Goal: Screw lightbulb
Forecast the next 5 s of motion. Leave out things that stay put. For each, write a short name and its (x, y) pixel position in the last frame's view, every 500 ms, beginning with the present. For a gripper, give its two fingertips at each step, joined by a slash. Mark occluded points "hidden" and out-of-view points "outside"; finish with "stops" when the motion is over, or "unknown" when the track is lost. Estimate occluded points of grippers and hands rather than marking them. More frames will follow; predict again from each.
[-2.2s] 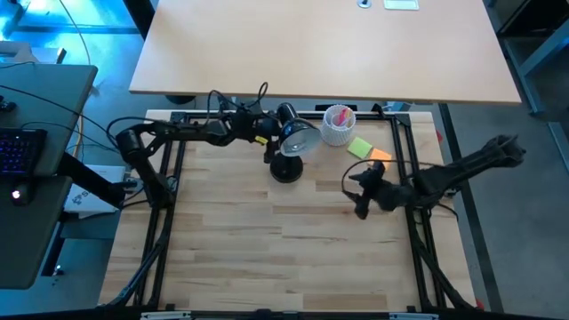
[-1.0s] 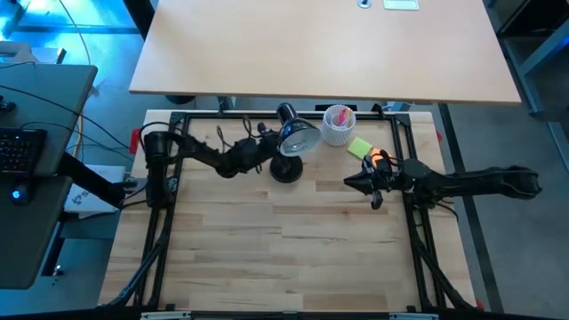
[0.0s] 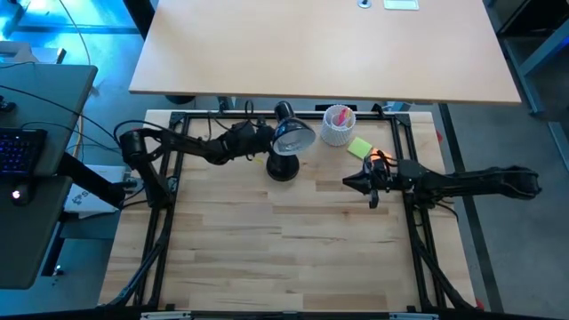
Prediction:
robot's left gripper: (288, 133)/(292, 142) (253, 146)/(259, 156) (232, 156)/(235, 164) (226, 161)/(229, 170) (226, 159)/(228, 167) (223, 168)/(224, 178) (224, 171)/(224, 181) (224, 173)/(224, 184) (224, 179)/(224, 190) stops
robot's right gripper: (342, 182)/(342, 180) (348, 181)/(347, 180) (350, 185)/(350, 184) (349, 185)/(348, 183) (348, 191)/(347, 189) (348, 194)/(348, 192) (348, 194)/(348, 193) (348, 194)/(348, 193) (357, 201)/(357, 200) (364, 198)/(363, 197) (363, 199)/(362, 197)

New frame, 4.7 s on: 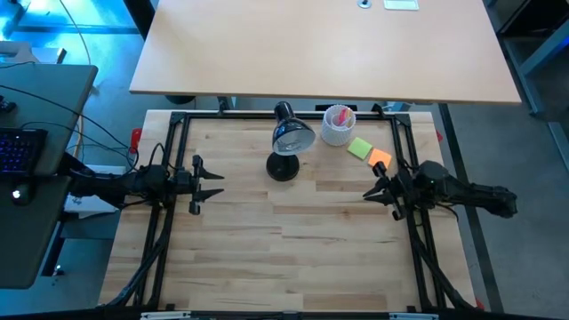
robot's right gripper: (363, 198)/(363, 197) (363, 199)/(362, 197) (363, 199)/(362, 197) (358, 170)/(358, 168) (353, 178)/(353, 176) (353, 177)/(353, 175) (358, 181)/(358, 180) (358, 178)/(357, 177) (357, 160)/(357, 159) (298, 156)/(299, 154) (293, 181)/(293, 179)

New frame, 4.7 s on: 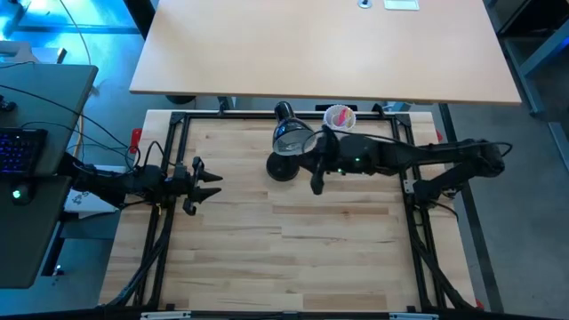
black desk lamp with bulb: (289, 142) (289, 142) (289, 142) (289, 142) (289, 142) (289, 146) (288, 155) (287, 167) stops
robot's left gripper: (222, 179)/(221, 189) (223, 170)/(225, 179) (233, 168)/(236, 177) (255, 148)/(260, 160) (285, 134)/(289, 148) (289, 129)/(292, 137) (286, 137)/(287, 139) (282, 158)/(285, 162) (267, 161)/(273, 174) (260, 158)/(262, 170) (259, 138)/(259, 149)
robot's right gripper: (293, 162)/(294, 160) (295, 191)/(295, 189) (304, 196)/(304, 185) (321, 215)/(320, 200) (322, 194)/(323, 183) (324, 194)/(326, 184) (326, 208)/(328, 197) (324, 216)/(325, 204) (326, 220)/(327, 209) (311, 239)/(310, 227) (303, 207)/(305, 189)

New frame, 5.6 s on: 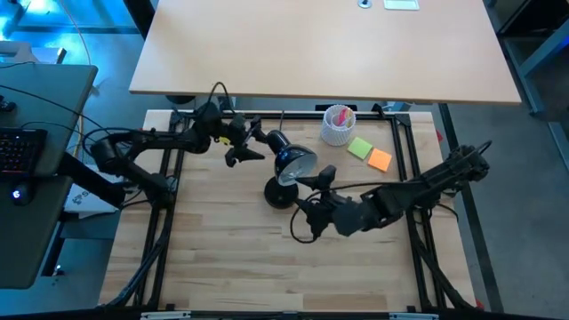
robot's left gripper: (273, 143)/(265, 156) (276, 137)/(267, 148) (286, 138)/(274, 150) (286, 144)/(272, 155) (288, 134)/(276, 146) (289, 133)/(276, 145) (287, 133)/(273, 146) (290, 134)/(277, 148) (291, 136)/(279, 148) (293, 148)/(281, 160) (294, 152)/(282, 164)
robot's right gripper: (295, 199)/(296, 180) (296, 205)/(298, 186) (295, 208)/(297, 187) (295, 209)/(297, 188) (299, 210)/(301, 189) (299, 211)/(302, 190) (299, 183)/(309, 163) (301, 171)/(316, 158) (305, 177)/(319, 162) (309, 198)/(320, 179) (309, 192)/(321, 173)

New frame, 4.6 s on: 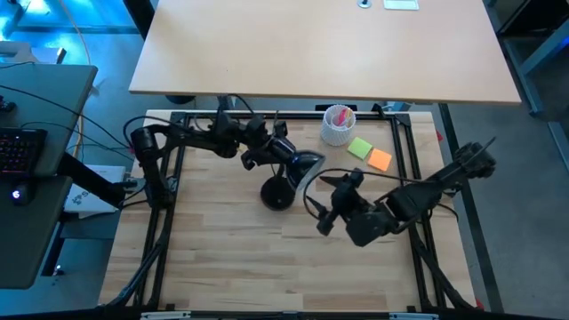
robot's right gripper: (307, 196)/(320, 178) (309, 186)/(322, 168) (296, 180)/(310, 165) (289, 174)/(298, 158) (295, 172)/(291, 158) (294, 176)/(294, 161) (295, 176)/(293, 163) (300, 177)/(292, 171) (300, 194)/(306, 176) (291, 173)/(303, 159) (294, 168)/(298, 152)

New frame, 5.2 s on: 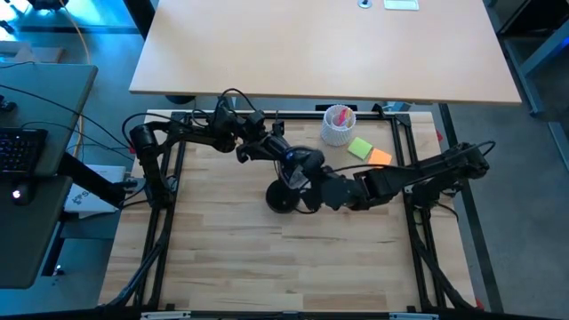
robot's right gripper: (300, 166)/(295, 155) (301, 171)/(299, 159) (294, 180)/(305, 165) (288, 166)/(297, 150) (300, 162)/(298, 148) (293, 177)/(303, 161) (286, 163)/(297, 148) (297, 156)/(293, 145) (296, 175)/(306, 158) (284, 164)/(295, 152) (290, 164)/(290, 148)

